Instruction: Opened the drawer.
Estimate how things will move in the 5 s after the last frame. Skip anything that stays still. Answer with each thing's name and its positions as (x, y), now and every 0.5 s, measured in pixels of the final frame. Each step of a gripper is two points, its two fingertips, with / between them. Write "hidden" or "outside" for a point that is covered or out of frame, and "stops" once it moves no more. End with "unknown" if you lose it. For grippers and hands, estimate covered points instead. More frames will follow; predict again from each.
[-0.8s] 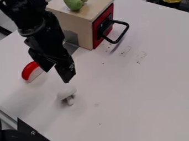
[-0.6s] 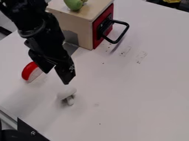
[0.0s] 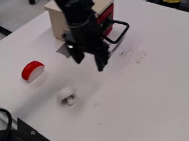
wooden drawer with red front and black handle: (92, 22) (92, 22) (93, 23) (92, 22) (91, 22) (91, 22) (91, 22) (93, 23) (101, 25) (111, 29) (115, 30)
black robot gripper: (79, 63)/(100, 71) (112, 46)/(132, 53) (122, 38)/(140, 45) (124, 41)/(141, 49) (123, 36)/(141, 43) (119, 28)/(137, 35) (111, 45)/(128, 54) (115, 46)/(124, 51) (124, 50)/(129, 52) (134, 54)/(140, 56) (139, 47)/(152, 51)

